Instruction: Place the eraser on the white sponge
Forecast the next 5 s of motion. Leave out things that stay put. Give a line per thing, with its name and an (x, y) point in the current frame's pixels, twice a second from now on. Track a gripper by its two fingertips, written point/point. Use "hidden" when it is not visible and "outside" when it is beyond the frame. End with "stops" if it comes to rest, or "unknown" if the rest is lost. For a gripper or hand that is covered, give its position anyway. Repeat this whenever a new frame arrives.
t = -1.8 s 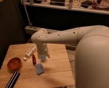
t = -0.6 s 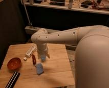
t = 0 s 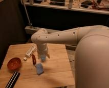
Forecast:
robot's right gripper: (38, 58)/(49, 57) (30, 61)/(41, 57) (16, 72)/(26, 63) (7, 80)/(16, 68) (7, 80)/(15, 68) (9, 82)/(11, 69) (12, 80)/(6, 71) (14, 77)/(5, 72) (6, 82)/outside (4, 84)/outside (7, 84)/outside

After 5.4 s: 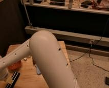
black eraser with white stripes: (13, 80) (13, 80) (13, 80) (13, 80) (13, 80) (13, 80) (12, 80) (13, 80) (17, 78) (22, 76) (26, 78)
robot's right gripper: (9, 84)/outside (8, 87)/outside outside outside/(2, 85) outside/(3, 84) (13, 87)/(3, 83) (12, 86)/(4, 82) (7, 86)/(6, 85) (9, 84)/(9, 84) (18, 79)/(17, 79) (22, 82)/(21, 81)

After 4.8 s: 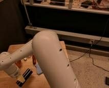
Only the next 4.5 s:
black eraser with white stripes: (24, 78) (30, 79) (36, 77) (37, 73) (38, 70) (38, 68) (38, 67) (37, 68) (36, 69) (36, 69)
robot's right gripper: (20, 81)/(20, 80) (25, 81)/(25, 80) (31, 77)/(31, 77) (33, 73)/(32, 72) (33, 70)/(33, 69) (34, 68)/(33, 67) (35, 70)/(31, 63) (35, 74)/(30, 63) (36, 74)/(31, 64) (37, 73)/(33, 63)

